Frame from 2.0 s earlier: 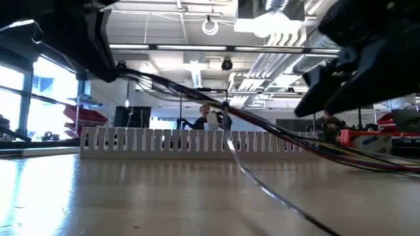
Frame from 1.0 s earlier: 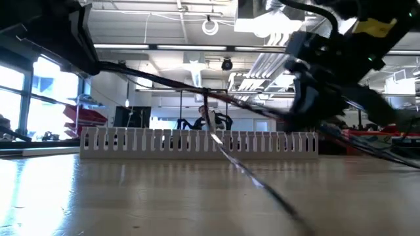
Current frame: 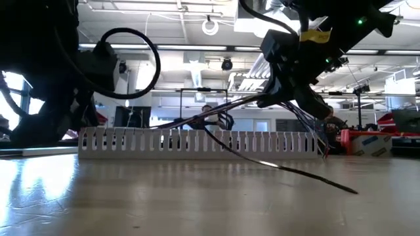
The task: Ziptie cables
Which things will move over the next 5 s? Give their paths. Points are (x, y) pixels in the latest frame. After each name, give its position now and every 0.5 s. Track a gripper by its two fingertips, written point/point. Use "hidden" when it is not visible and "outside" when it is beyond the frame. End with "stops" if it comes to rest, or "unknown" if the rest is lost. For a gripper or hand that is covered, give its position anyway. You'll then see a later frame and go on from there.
white slotted cable duct: (198, 144) (190, 144) (190, 144) (190, 144) (190, 144) (189, 144) (187, 144) (181, 144) (187, 144) stops
multicoloured wire bundle: (220, 111) (219, 117) (221, 123) (222, 130) (222, 133) (220, 133) (218, 132) (212, 129) (218, 136) stops
black branch cable: (270, 165) (289, 167) (300, 157) (304, 153) (304, 153) (302, 152) (298, 151) (295, 150) (301, 151) stops
robot's left gripper: (95, 127)/(91, 136) (116, 86)/(114, 93) (140, 82)/(140, 88) (143, 81)/(143, 87) (147, 81)/(147, 86) (146, 82)/(146, 86) (146, 82)/(147, 86) (147, 82)/(147, 86) (157, 77)/(157, 80) stops
robot's right gripper: (258, 104)/(258, 104) (257, 112)/(257, 112) (260, 120)/(258, 117) (267, 108)/(261, 94) (280, 117)/(277, 112) (296, 138)/(292, 135) (293, 133)/(293, 133) (290, 114)/(290, 114) (309, 133)/(309, 133) (310, 128)/(301, 121) (302, 147)/(293, 144)

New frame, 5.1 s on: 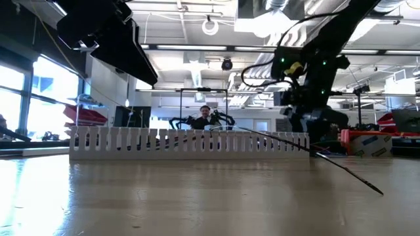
white slotted cable duct: (189, 144) (188, 144) (188, 144) (196, 144) (196, 144) (196, 144) (197, 144) (197, 144) (198, 141) stops
multicoloured wire bundle: (220, 139) (219, 140) (219, 141) (227, 144) (227, 145) (227, 145) (227, 145) (228, 145) (229, 144) stops
black branch cable: (304, 149) (302, 146) (299, 142) (282, 129) (282, 64) (284, 80) (288, 84) (292, 88) (294, 95) (295, 106) (293, 98)
robot's left gripper: (157, 78)/(157, 81) (157, 78)/(157, 81) (158, 78)/(157, 81) (158, 78)/(157, 81) (157, 79)/(157, 82) (167, 75)/(168, 76) (204, 91)/(209, 93) (218, 130)/(223, 134) (221, 137)/(221, 137) stops
robot's right gripper: (299, 153)/(292, 149) (291, 139)/(291, 139) (301, 120)/(301, 120) (326, 157)/(325, 157) (312, 123)/(306, 117) (267, 86)/(260, 85) (238, 89)/(237, 94) (238, 108)/(238, 110) (240, 110)/(240, 111) (229, 124)/(230, 125) (229, 129)/(229, 130)

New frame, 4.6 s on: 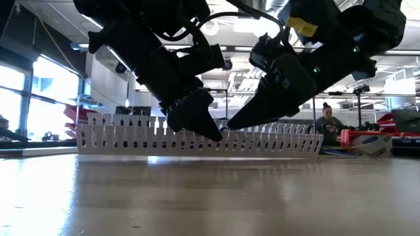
white slotted cable duct: (198, 138) (199, 139) (199, 140) (190, 141) (190, 142) (194, 142) (190, 136) (197, 133) (194, 138) stops
black branch cable: (295, 108) (292, 95) (297, 87) (282, 83) (289, 97) (297, 111) (321, 146) (311, 122) (305, 97) (305, 89) (306, 87)
robot's left gripper: (221, 136)/(221, 136) (224, 135)/(224, 135) (224, 137)/(224, 137) (220, 138)/(220, 138) (220, 138)/(220, 138) (220, 137)/(220, 137) (221, 137)/(221, 137) (228, 130)/(228, 130) stops
robot's right gripper: (228, 126)/(229, 127) (229, 130)/(229, 130) (242, 123)/(243, 129) (234, 115)/(238, 128) (230, 114)/(234, 129) (238, 122)/(241, 132) (251, 125)/(251, 126) (262, 105)/(262, 112) (264, 96)/(262, 110) (250, 101)/(255, 120) (246, 101)/(251, 117)

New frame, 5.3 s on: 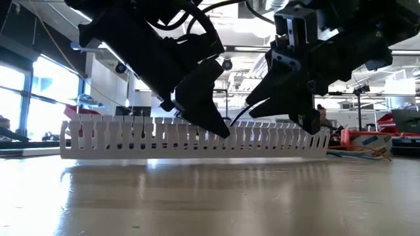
white slotted cable duct: (193, 139) (195, 137) (195, 137) (193, 136) (192, 136) (193, 138) (197, 140) (198, 141) (200, 143) (202, 145) (204, 146)
multicoloured wire bundle: (232, 145) (234, 144) (233, 143) (232, 143) (231, 143) (232, 145) (237, 146) (238, 148) (240, 149) (242, 150) (244, 150)
black branch cable: (306, 85) (311, 95) (309, 88) (313, 104) (325, 124) (320, 125) (317, 124) (324, 150) (319, 160) (315, 168) (317, 160)
robot's left gripper: (228, 132)/(228, 132) (230, 130)/(230, 130) (230, 130)/(230, 130) (230, 130)/(230, 130) (230, 131)/(230, 131) (230, 133)/(230, 133) (231, 132)/(231, 133) (232, 134)/(232, 134) (231, 137)/(231, 137) (238, 137)/(238, 137) (235, 142)/(238, 139)
robot's right gripper: (246, 104)/(249, 114) (251, 107)/(251, 107) (249, 100)/(253, 115) (246, 110)/(249, 123) (248, 116)/(248, 117) (250, 127)/(250, 127) (253, 141)/(253, 141) (253, 146)/(253, 146) (253, 164)/(253, 164) (254, 174)/(254, 174) (257, 177)/(257, 177)

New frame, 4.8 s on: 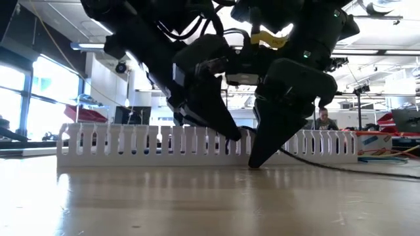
white slotted cable duct: (205, 146) (203, 146) (202, 146) (202, 146) (197, 146) (189, 146) (188, 146) (188, 146) (187, 146) stops
multicoloured wire bundle: (245, 150) (243, 150) (242, 150) (242, 150) (239, 150) (234, 150) (234, 150) (234, 150) (232, 149) (229, 147) (229, 148)
black branch cable: (315, 165) (319, 153) (320, 138) (317, 130) (315, 124) (314, 115) (313, 107) (322, 104) (320, 102) (315, 101) (315, 104)
robot's left gripper: (238, 139)/(239, 139) (222, 125)/(227, 121) (234, 120)/(234, 121) (247, 114)/(245, 115) (244, 124)/(242, 124) (237, 129)/(237, 129) (236, 131)/(236, 131) (235, 132)/(235, 132) (236, 131)/(236, 132) (237, 127)/(236, 128) (225, 115)/(223, 114)
robot's right gripper: (256, 176)/(256, 176) (257, 177)/(257, 177) (256, 168)/(256, 168) (255, 166)/(255, 166) (253, 164)/(253, 164) (269, 164)/(268, 163) (314, 72)/(308, 75) (256, 104)/(258, 110) (248, 117)/(248, 118) (250, 119)/(250, 119) (247, 116)/(247, 116)

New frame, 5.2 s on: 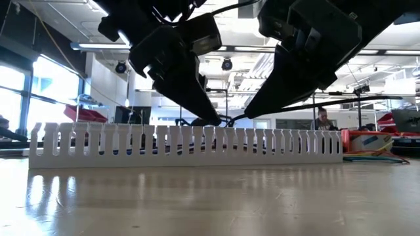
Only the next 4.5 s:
white slotted cable duct: (183, 146) (184, 146) (226, 146) (226, 146) (215, 146) (203, 146) (200, 146) (201, 146) (199, 146) (195, 146)
multicoloured wire bundle: (228, 148) (230, 149) (251, 149) (251, 147) (244, 145) (237, 145) (235, 145) (236, 145) (235, 147) (232, 149)
black branch cable: (315, 105) (311, 102) (315, 102) (303, 141) (291, 167) (283, 167) (281, 167) (282, 167) (293, 165) (310, 163)
robot's left gripper: (220, 123)/(217, 121) (222, 134)/(222, 133) (224, 132)/(224, 132) (226, 131)/(226, 131) (225, 129)/(225, 129) (212, 116)/(212, 114) (226, 113)/(226, 113) (223, 131)/(223, 131) (199, 150)/(199, 150) (205, 118)/(205, 118)
robot's right gripper: (246, 115)/(246, 115) (243, 111)/(243, 111) (244, 111)/(244, 111) (238, 137)/(238, 137) (240, 155)/(240, 155) (246, 161)/(246, 161) (245, 160)/(245, 160) (246, 161)/(246, 161) (249, 163)/(249, 163) (250, 154)/(250, 154)

